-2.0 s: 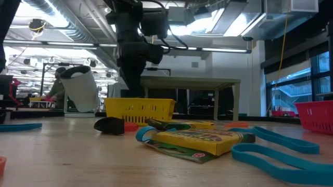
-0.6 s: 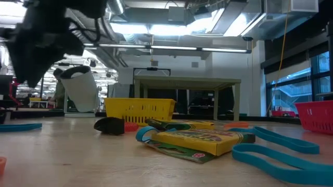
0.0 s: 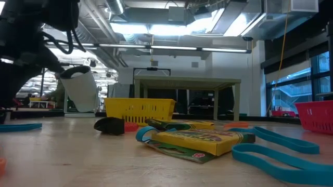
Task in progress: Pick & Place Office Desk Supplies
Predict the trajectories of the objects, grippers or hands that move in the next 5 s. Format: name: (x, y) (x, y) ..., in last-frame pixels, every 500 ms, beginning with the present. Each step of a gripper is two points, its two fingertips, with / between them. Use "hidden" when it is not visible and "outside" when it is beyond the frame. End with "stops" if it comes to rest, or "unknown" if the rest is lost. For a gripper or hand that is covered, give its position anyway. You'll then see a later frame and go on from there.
small black clip: hidden hidden hidden (12, 110) (77, 94) (123, 92) (131, 100) hidden hidden hidden hidden
left gripper: (6, 108)/(0, 104) (4, 116)/(0, 113) (1, 122)/(0, 120) (10, 113)/(7, 111) (75, 95)/(70, 93) (122, 93)/(118, 91) (131, 101)/(127, 98) (105, 91)/(98, 86) (38, 68)/(23, 59) (6, 77)/(3, 63) (0, 93)/(0, 82)

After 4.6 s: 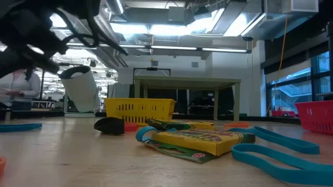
left gripper: (0, 79)/(0, 65) (0, 97)/(0, 86) (0, 114)/(0, 107) (0, 115)/(0, 110) (0, 105)/(0, 102) (37, 91)/(33, 90) outside outside outside outside outside

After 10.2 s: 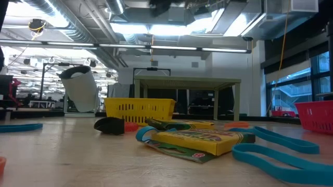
yellow and green crayon box: (180, 126) (180, 126) (180, 126) (180, 126) (180, 126) (180, 126) (180, 126) (181, 123) (181, 124) (183, 123) (188, 109)
left gripper: (166, 7)/(154, 16) (169, 29)/(149, 35) (172, 51)/(145, 54) (166, 63)/(136, 61) (157, 73)/(126, 64) (146, 106)/(121, 88) (152, 111)/(145, 112) (150, 125)/(144, 123) (150, 126)/(145, 124) (151, 127)/(145, 125) (147, 107)/(134, 104)
right gripper: outside outside outside outside (289, 58)/(310, 60) (233, 73)/(242, 84) (214, 108)/(221, 117) (208, 115)/(216, 120) (200, 119)/(212, 123) (196, 119)/(207, 121) (200, 102)/(210, 105)

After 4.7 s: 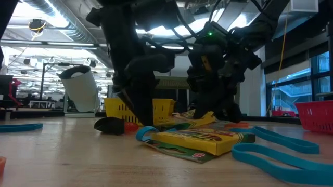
yellow and green crayon box: (183, 123) (191, 101) (199, 79) (206, 52) (209, 21) (196, 2) hidden hidden hidden hidden (27, 6)
left gripper: (151, 128)/(146, 125) (145, 94)/(127, 90) (139, 59)/(108, 55) (152, 46)/(129, 27) (176, 41)/(159, 11) (191, 15)/(174, 2) (184, 1)/(175, 0) (180, 0)/(173, 0) outside outside outside
right gripper: (195, 118)/(205, 119) (204, 92)/(213, 95) (213, 65)/(221, 71) (222, 36)/(228, 45) (230, 10)/(234, 20) (230, 0)/(233, 3) outside outside outside outside outside

